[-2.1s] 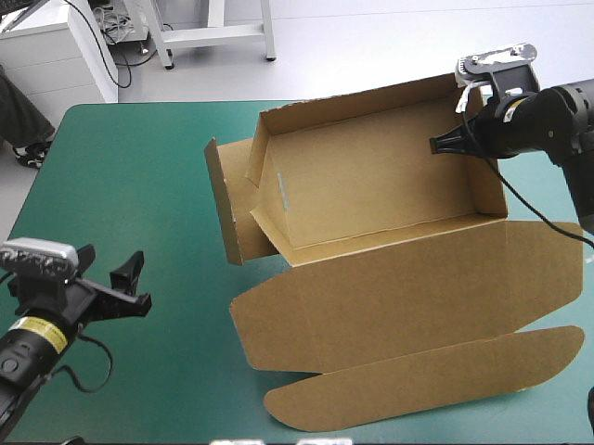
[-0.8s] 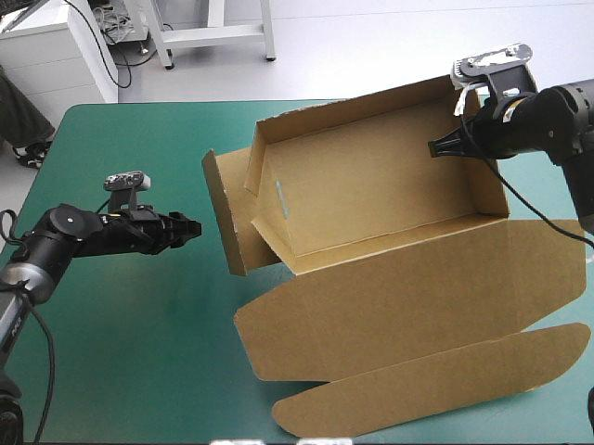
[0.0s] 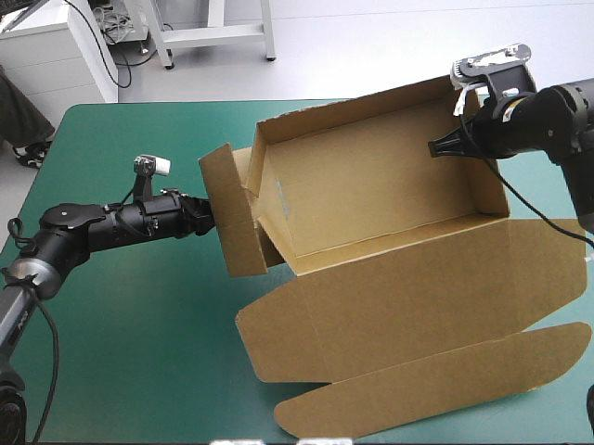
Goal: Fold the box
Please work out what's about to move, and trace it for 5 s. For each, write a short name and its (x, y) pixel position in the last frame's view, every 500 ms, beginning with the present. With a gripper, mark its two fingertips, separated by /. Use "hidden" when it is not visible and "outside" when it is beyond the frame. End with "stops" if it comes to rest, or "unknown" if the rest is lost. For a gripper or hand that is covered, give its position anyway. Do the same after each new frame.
brown cardboard box: (392, 260) (392, 264) (392, 268) (393, 271) (395, 275) (395, 280) (387, 281) (370, 279) (353, 279) (332, 289) (320, 295)
left gripper: (223, 212)/(225, 218) (238, 201)/(240, 207) (254, 190)/(255, 196) (261, 187)/(261, 194) (266, 196)/(266, 203) (275, 202)/(275, 210) (275, 200)/(275, 208) (266, 193)/(266, 201) (244, 196)/(243, 203) (229, 196)/(232, 200) (228, 196)/(235, 197)
right gripper: (466, 150)/(475, 148) (457, 152)/(466, 150) (448, 153)/(457, 151) (444, 154)/(453, 152) (432, 156)/(441, 154) (411, 159)/(421, 156) (406, 161)/(415, 159) (394, 161)/(403, 159) (379, 163)/(388, 160) (372, 177)/(381, 175) (374, 193)/(381, 192)

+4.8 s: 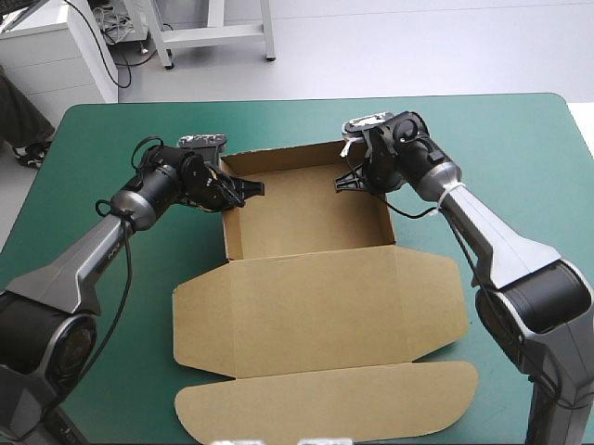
brown cardboard box: (321, 299) (318, 292) (315, 298) (328, 300) (328, 300) (328, 300) (328, 300) (334, 298) (362, 289) (390, 280) (424, 272)
left gripper: (226, 196)/(232, 197) (231, 196)/(237, 197) (239, 199)/(247, 201) (243, 207)/(261, 211) (228, 201)/(252, 203) (214, 141)/(240, 143) (124, 146)/(160, 148) (67, 278)/(115, 272) (56, 311)/(115, 303) (45, 344)/(115, 334) (37, 369)/(115, 357)
right gripper: (370, 190)/(378, 189) (378, 196)/(385, 195) (374, 210)/(391, 204) (373, 193)/(407, 187) (379, 180)/(416, 173) (395, 153)/(438, 148) (416, 147)/(459, 143) (415, 168)/(452, 163) (438, 180)/(464, 176) (460, 191)/(476, 189) (493, 201)/(501, 200)

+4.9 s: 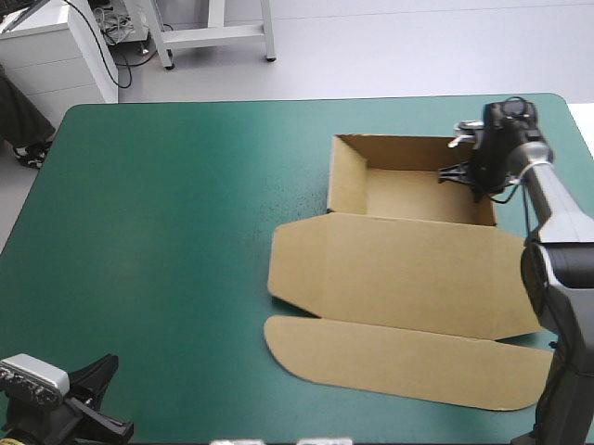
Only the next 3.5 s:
brown cardboard box: (411, 273) (462, 271) (504, 269) stops
right gripper: (476, 200)/(485, 199) (541, 203)/(545, 204) (592, 206)/(592, 208) outside outside (543, 322)/(592, 322) (512, 332)/(582, 337) (499, 334)/(573, 339)

